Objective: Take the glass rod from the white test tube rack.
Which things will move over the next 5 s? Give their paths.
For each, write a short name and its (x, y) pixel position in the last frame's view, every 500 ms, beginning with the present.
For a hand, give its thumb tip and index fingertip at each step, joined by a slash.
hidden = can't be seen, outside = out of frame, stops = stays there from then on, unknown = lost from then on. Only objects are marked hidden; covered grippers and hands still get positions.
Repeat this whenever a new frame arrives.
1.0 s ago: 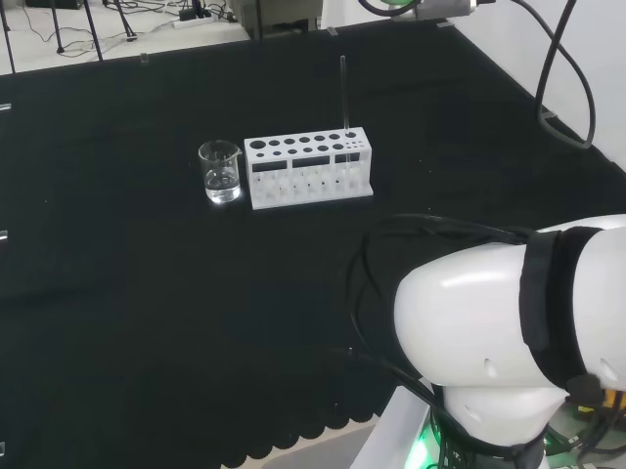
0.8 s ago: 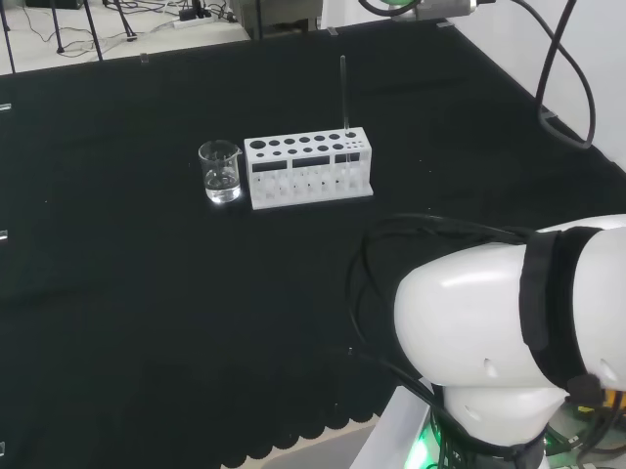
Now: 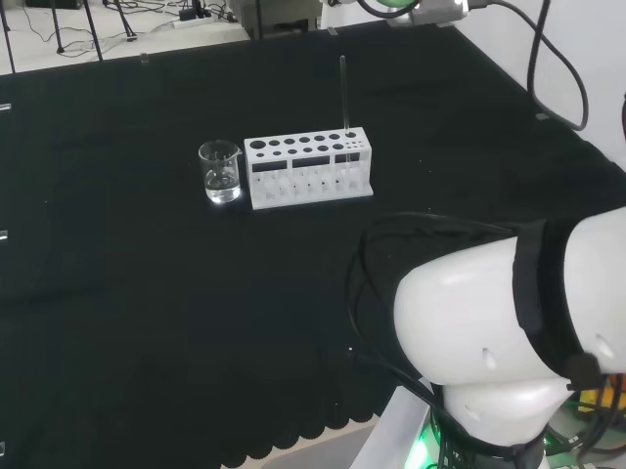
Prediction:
white robot hand: outside outside outside outside (338, 36)/(337, 5) (335, 52)/(333, 20) (332, 71)/(332, 38) (333, 80)/(333, 49) (336, 83)/(336, 57) (339, 84)/(337, 64) (343, 82)/(338, 66)

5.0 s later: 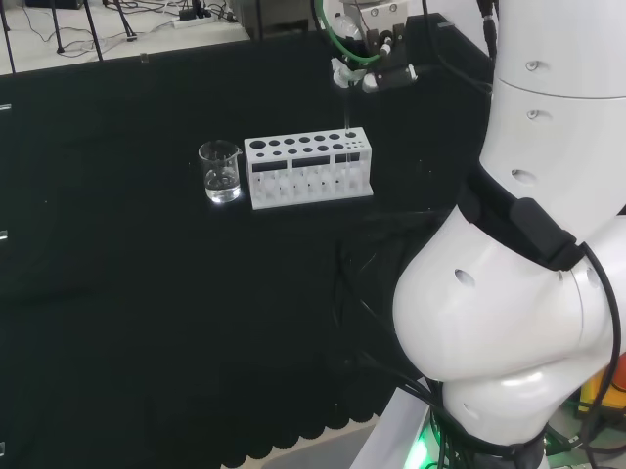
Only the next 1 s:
clear glass rod: (346, 120) (346, 106) (342, 76)
white robot hand: (343, 82)/(338, 66) (343, 74)/(337, 58) (340, 47)/(335, 32)

